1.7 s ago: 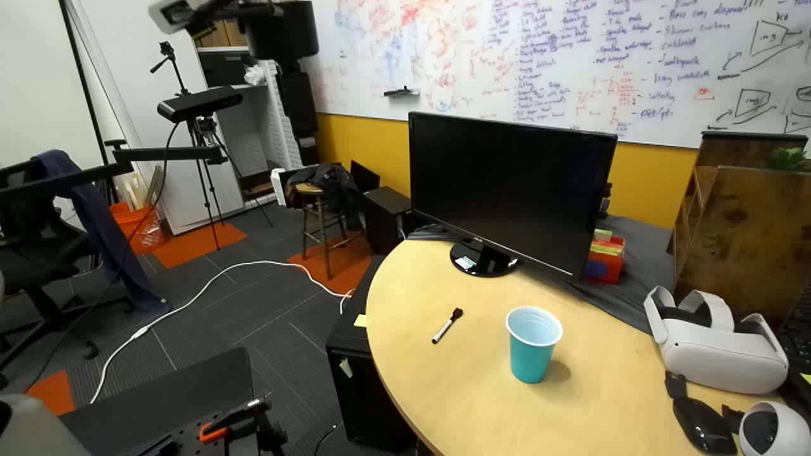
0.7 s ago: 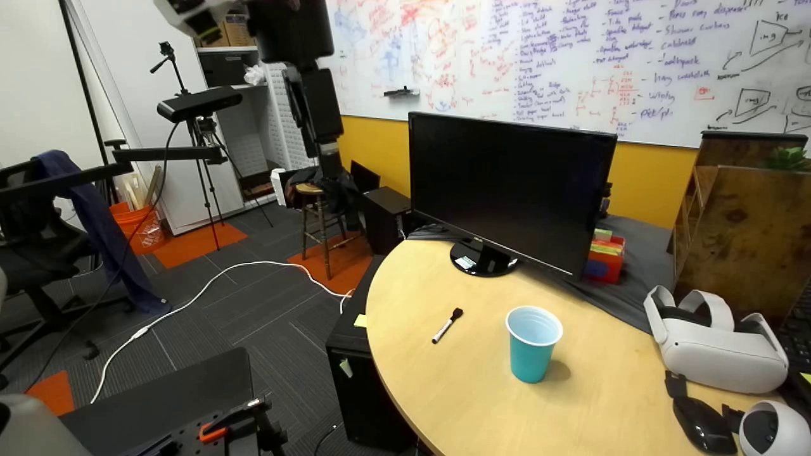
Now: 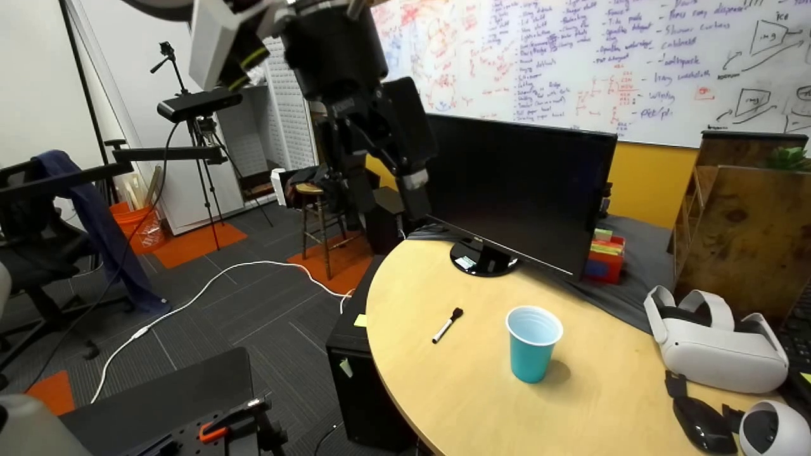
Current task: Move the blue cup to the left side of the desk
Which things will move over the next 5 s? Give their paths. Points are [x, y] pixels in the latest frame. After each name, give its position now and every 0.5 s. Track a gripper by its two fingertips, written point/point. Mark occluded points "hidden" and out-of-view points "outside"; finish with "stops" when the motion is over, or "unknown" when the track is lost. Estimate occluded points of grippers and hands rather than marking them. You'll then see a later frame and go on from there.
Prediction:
gripper: [420, 212]/[371, 208] [501, 266]/[425, 252] [517, 282]/[439, 269] [522, 279]/[453, 271] [525, 296]/[464, 285] [528, 307]/[471, 296] [533, 324]/[478, 311] [532, 324]/[477, 312] [534, 336]/[480, 324] [538, 327]/[485, 320] [544, 321]/[493, 314]

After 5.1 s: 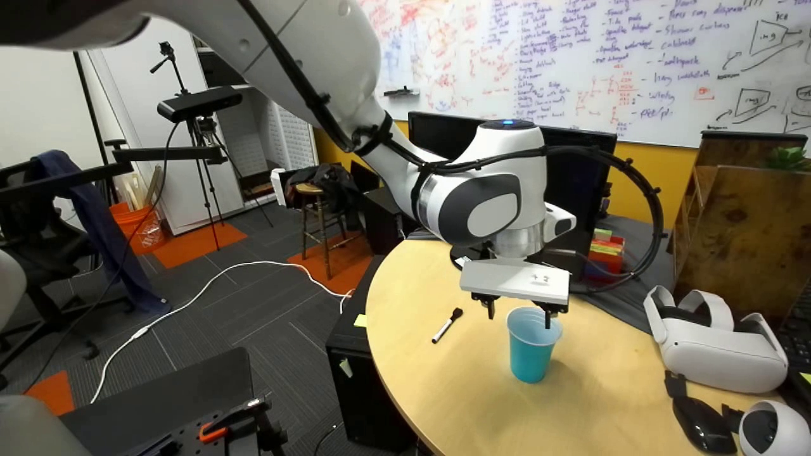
blue plastic cup: [532, 345] [532, 345] [532, 345] [538, 342] [546, 337] [529, 319] [502, 298] [483, 281] [473, 273] [463, 266] [454, 258]
gripper: [547, 324]/[496, 317] [543, 332]/[495, 324] [532, 333]/[505, 328] [521, 329]/[520, 329] [528, 325]/[527, 325] [513, 307]/[512, 306] [488, 288]/[487, 288] [470, 271]/[469, 271] [461, 267]/[460, 268] [450, 259]/[449, 259] [441, 249]/[440, 249]

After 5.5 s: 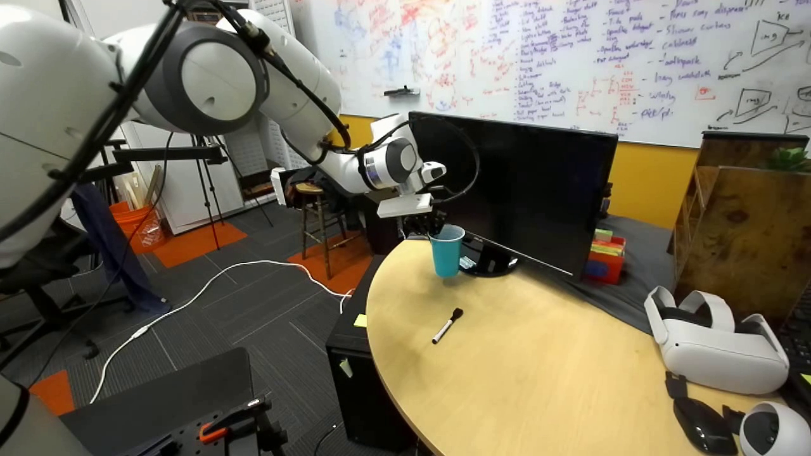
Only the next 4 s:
blue plastic cup: [446, 251] [430, 255] [423, 257] [420, 264] stops
gripper: [436, 244]/[436, 244] [420, 247]/[420, 247] [414, 249]/[414, 249] [411, 255]/[411, 255] [416, 259]/[405, 259] [419, 250]/[395, 248] [417, 229]/[393, 230] [424, 214]/[402, 217] [426, 209]/[406, 214]

